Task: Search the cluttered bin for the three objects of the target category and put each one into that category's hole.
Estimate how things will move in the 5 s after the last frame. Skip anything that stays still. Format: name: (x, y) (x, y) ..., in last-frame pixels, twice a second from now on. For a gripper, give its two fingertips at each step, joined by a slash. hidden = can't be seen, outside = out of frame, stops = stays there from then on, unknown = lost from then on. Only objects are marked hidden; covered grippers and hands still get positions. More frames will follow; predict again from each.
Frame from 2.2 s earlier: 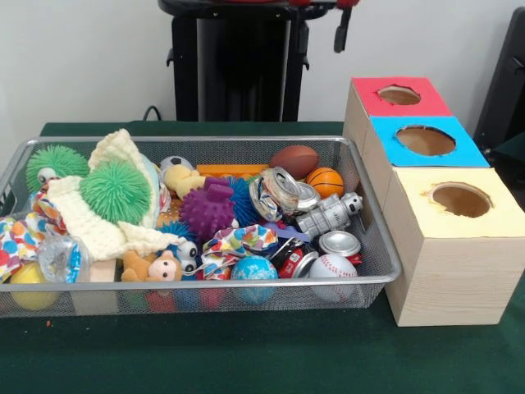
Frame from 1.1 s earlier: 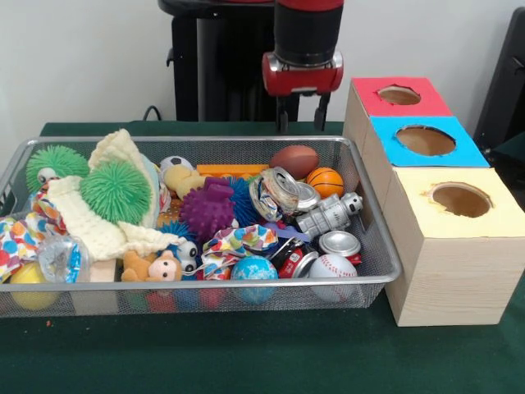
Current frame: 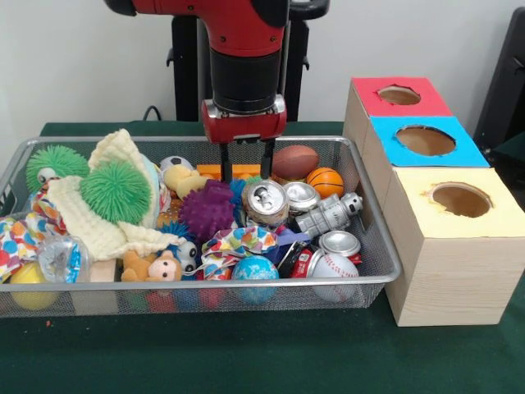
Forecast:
crushed beige soda can: (266, 204) (276, 207) stops
gripper: (258, 180)/(230, 184) (267, 185)/(238, 190) (273, 174)/(243, 179) (259, 151)/(227, 156) (226, 157)/(191, 163) (205, 180)/(167, 188) (192, 223)/(152, 235) (147, 260)/(110, 277) (94, 269)/(56, 286) (50, 221)/(10, 236) (34, 175)/outside

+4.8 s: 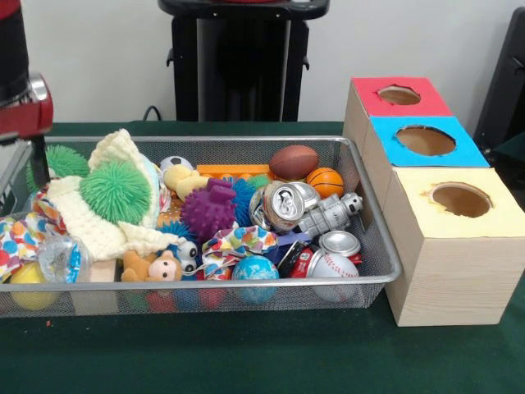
crushed clear plastic bottle: (63, 261) (63, 261) (63, 261) (63, 261) (60, 263) (58, 263) (57, 263) (55, 263) (54, 263) (54, 266) (47, 270)
gripper: (30, 193)/outside (49, 182)/(10, 195) (84, 187)/(52, 202) (100, 201)/(70, 216) (95, 226)/(63, 241) (89, 229)/(57, 243) (87, 230)/(55, 244) (86, 230)/(54, 244) (84, 229)/(52, 243) (91, 234)/(58, 249) (99, 254)/(66, 270)

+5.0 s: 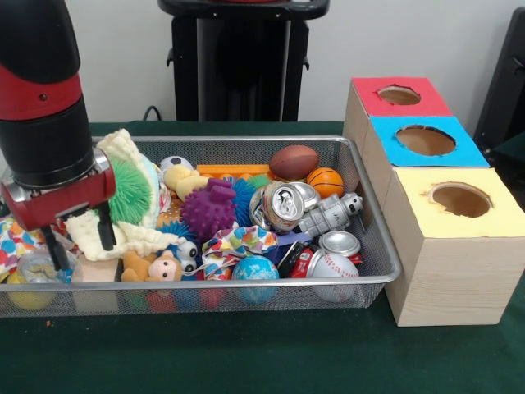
crushed clear plastic bottle: (47, 270) (49, 270) (49, 269) (49, 267) (49, 265) (49, 266) (50, 264) (50, 268) (49, 269) (55, 241) (74, 158)
gripper: (100, 254)/(66, 270) (111, 271)/(78, 287) (102, 279)/(68, 295) (91, 279)/(55, 295) (79, 273)/(43, 289) (70, 261)/(36, 276) (72, 263)/(39, 278) (75, 274)/(42, 289) (72, 276)/(46, 289) (77, 251)/(52, 263) (108, 130)/(83, 140)

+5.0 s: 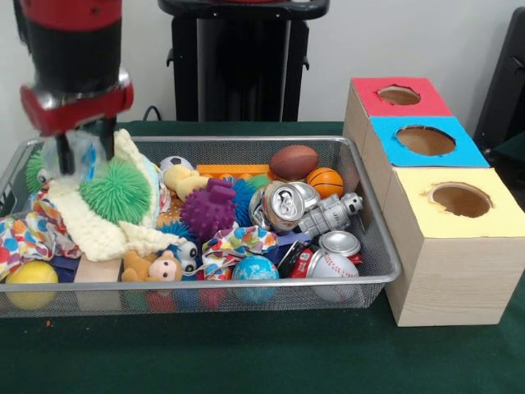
crushed clear plastic bottle: (74, 158) (174, 63) (281, 76) (348, 63) (382, 54) (395, 63) (400, 82) (401, 85) (403, 85) (405, 76) (407, 57)
gripper: (101, 150)/(76, 160) (169, 70)/(146, 77) (287, 83)/(266, 89) (355, 76)/(335, 79) (400, 58)/(380, 61) (413, 64)/(394, 66) (413, 91)/(395, 93) (414, 105)/(400, 106) (413, 106)/(402, 107) (415, 105)/(404, 105) (420, 87)/(408, 87)

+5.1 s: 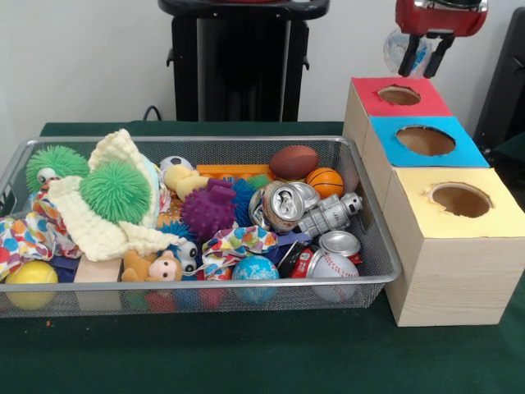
crushed clear plastic bottle: (408, 53) (405, 61) (399, 95) (409, 105) (428, 109) (441, 108) hidden hidden hidden hidden hidden
gripper: (420, 79)/(408, 79) (416, 89)/(403, 88) (411, 121)/(398, 121) (419, 132)/(407, 132) (447, 134)/(434, 134) (456, 134)/(428, 135) (446, 139)/(418, 139) (445, 135)/(416, 135) (382, 112)/(347, 109) (251, 103)/(214, 97) (192, 134)/(158, 129)

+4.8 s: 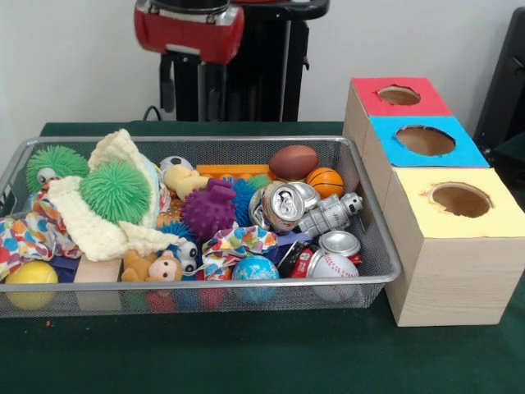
green spiky rubber ball: (116, 192) (116, 192) (116, 192) (116, 192) (116, 192) (116, 192) (116, 193) (116, 193) (117, 193) (125, 193) (151, 196)
gripper: (200, 121)/(165, 115) (196, 155)/(164, 151) (197, 165)/(166, 163) (185, 170)/(154, 168) (181, 175)/(149, 173) (166, 192)/(136, 192) (164, 197)/(136, 198) (158, 197)/(139, 198) (152, 196)/(152, 196) (167, 154)/(167, 154) (240, 116)/(240, 116)

